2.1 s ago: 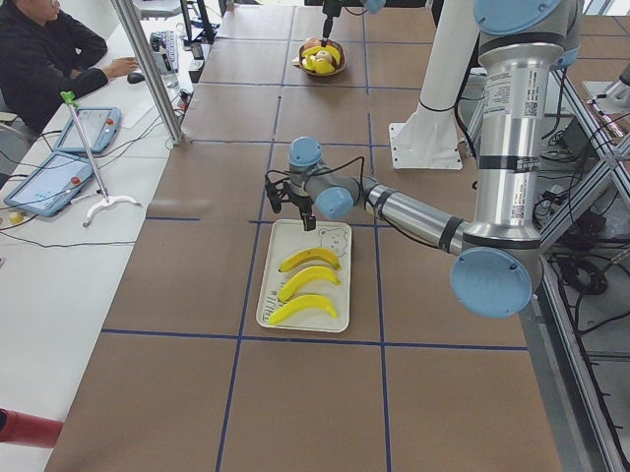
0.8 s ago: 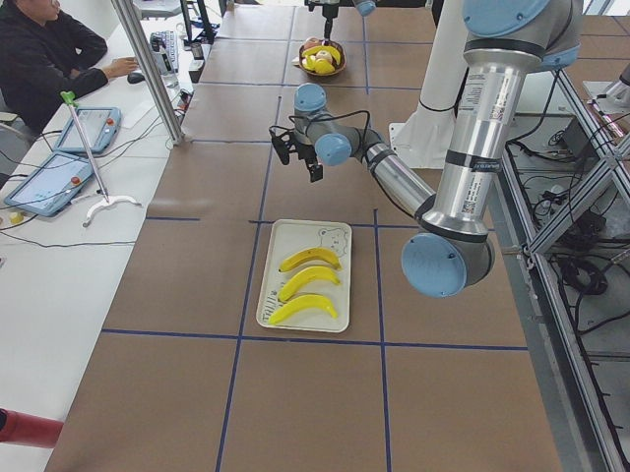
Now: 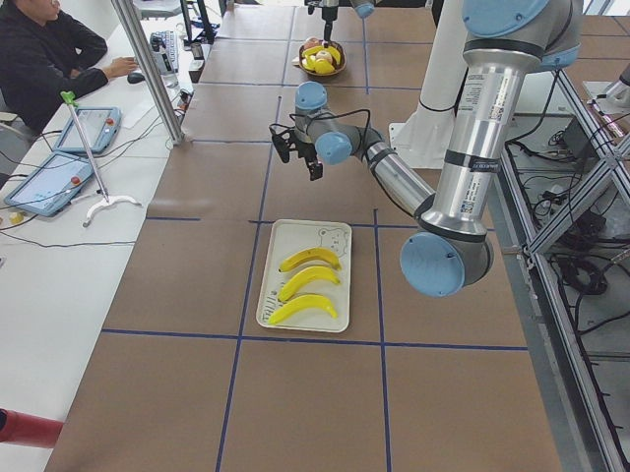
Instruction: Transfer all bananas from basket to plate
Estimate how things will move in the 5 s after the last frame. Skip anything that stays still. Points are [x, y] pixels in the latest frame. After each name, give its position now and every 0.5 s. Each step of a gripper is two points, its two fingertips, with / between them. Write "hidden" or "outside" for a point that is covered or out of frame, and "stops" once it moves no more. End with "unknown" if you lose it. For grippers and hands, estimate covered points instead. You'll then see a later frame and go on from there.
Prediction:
yellow banana: [323, 53] [323, 52] [323, 52] [323, 51] [320, 45] [316, 38] [308, 33] [293, 32] [297, 48] [308, 70] [318, 92]
robot's left gripper: [313, 179]/[302, 158] [313, 179]/[302, 158] [313, 179]/[302, 158] [313, 178]/[302, 157] [313, 178]/[302, 157] [313, 178]/[302, 157] [314, 176]/[304, 155] [315, 158]/[306, 136] [315, 127]/[307, 103] [315, 104]/[306, 80] [312, 101]/[303, 77]
robot's right gripper: [326, 49]/[328, 42] [328, 50]/[330, 44] [329, 51]/[331, 45] [329, 53]/[331, 48] [331, 54]/[332, 51] [328, 49]/[328, 47] [320, 28]/[320, 28] [302, 29]/[302, 31] [306, 64]/[306, 66] [324, 89]/[323, 91] [330, 93]/[329, 95]

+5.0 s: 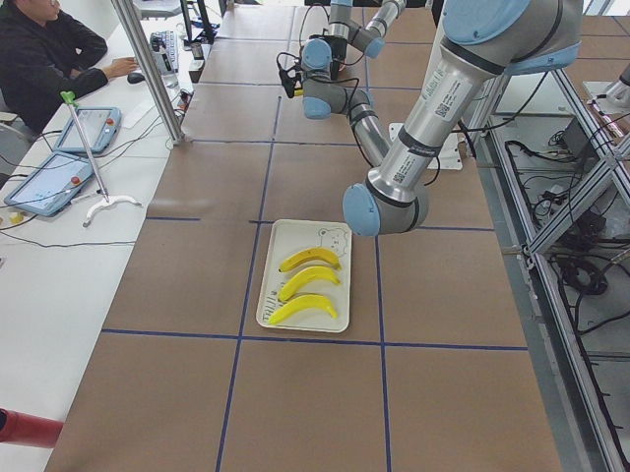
yellow banana: [319, 93] [319, 94] [318, 95] [312, 104] [304, 132] [303, 176] [301, 220] [302, 233] [304, 240] stops
robot's left gripper: [313, 101]/[304, 78] [317, 100]/[309, 78] [314, 94]/[311, 85] [312, 94]/[309, 86] [296, 140]/[293, 133] [296, 208]/[293, 201] [296, 228]/[293, 221] [294, 237]/[291, 228] [300, 228]/[295, 207] [291, 238]/[292, 213] [285, 299]/[291, 267]
robot's right gripper: [330, 93]/[329, 95] [331, 93]/[330, 95] [332, 91]/[330, 93] [333, 81]/[330, 87] [319, 63]/[319, 67] [298, 38]/[298, 37] [296, 22]/[294, 17] [295, 12]/[293, 7] [297, 9]/[294, 2] [304, 10]/[302, 3] [308, 9]/[307, 2]

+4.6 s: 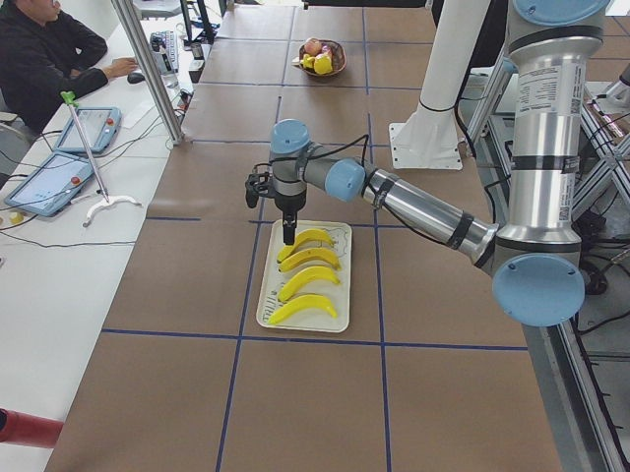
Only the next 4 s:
robot's left gripper: [290, 246]/[292, 220] [287, 314]/[293, 281] [298, 342]/[302, 306] [299, 344]/[302, 308] [297, 342]/[301, 306] [295, 341]/[299, 305] [295, 342]/[299, 306] [296, 346]/[300, 310] [296, 347]/[301, 311]
robot's right gripper: [306, 10]/[303, 3] [308, 7]/[307, 1] outside outside outside stops

